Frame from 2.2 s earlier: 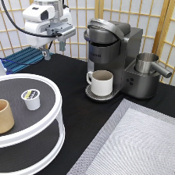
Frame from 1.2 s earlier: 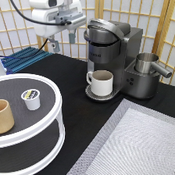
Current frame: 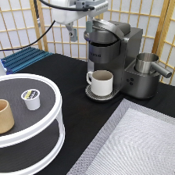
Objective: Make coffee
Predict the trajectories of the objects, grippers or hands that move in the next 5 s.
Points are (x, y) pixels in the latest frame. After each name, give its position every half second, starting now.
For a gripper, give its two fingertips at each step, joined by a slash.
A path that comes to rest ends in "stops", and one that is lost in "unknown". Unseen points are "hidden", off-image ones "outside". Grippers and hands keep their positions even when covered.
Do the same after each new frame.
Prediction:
gray coffee machine lid with silver handle: (107, 31) (107, 28) (108, 24) (108, 20) stops

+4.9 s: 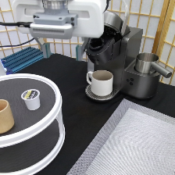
white coffee pod: (31, 99) (31, 99) (31, 99) (31, 99) (31, 99) (31, 99) (31, 99) (31, 99) (32, 98) (47, 83) (66, 65)
gripper: outside outside outside outside (19, 1)/(17, 6) (23, 11)/(22, 17) (25, 15)/(24, 21) (23, 14)/(22, 20) (22, 16)/(22, 18) (27, 10)/(27, 10) (47, 4)/(47, 4)

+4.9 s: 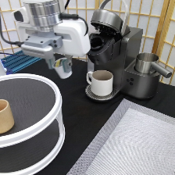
white coffee pod: (63, 68) (76, 51) (86, 33) (93, 28) (95, 30) (94, 37) (95, 39) (94, 35) (94, 35) (95, 39) (96, 41)
gripper: (43, 4)/(43, 4) outside outside outside outside outside outside outside outside outside (108, 2)/(108, 2)

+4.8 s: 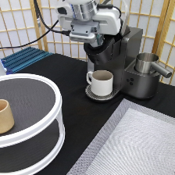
white coffee pod: (96, 41) (97, 41) (97, 42) (97, 42) (97, 42) (97, 42) (97, 42) (100, 40) hidden hidden hidden
gray coffee machine lid with silver handle: (109, 19) (109, 19) (109, 19) (109, 19) (109, 19) (109, 19) (108, 20) (108, 23) (107, 30) stops
gripper: (107, 1)/(107, 1) (108, 2)/(108, 2) outside/(110, 4) outside/(93, 0) outside outside outside outside outside outside outside

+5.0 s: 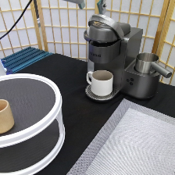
gray coffee machine lid with silver handle: (107, 29) (107, 29) (107, 31) (107, 33) stops
gripper: outside outside outside outside (109, 0)/(110, 6) (90, 20)/(91, 26) (90, 7)/(91, 13) outside outside outside outside

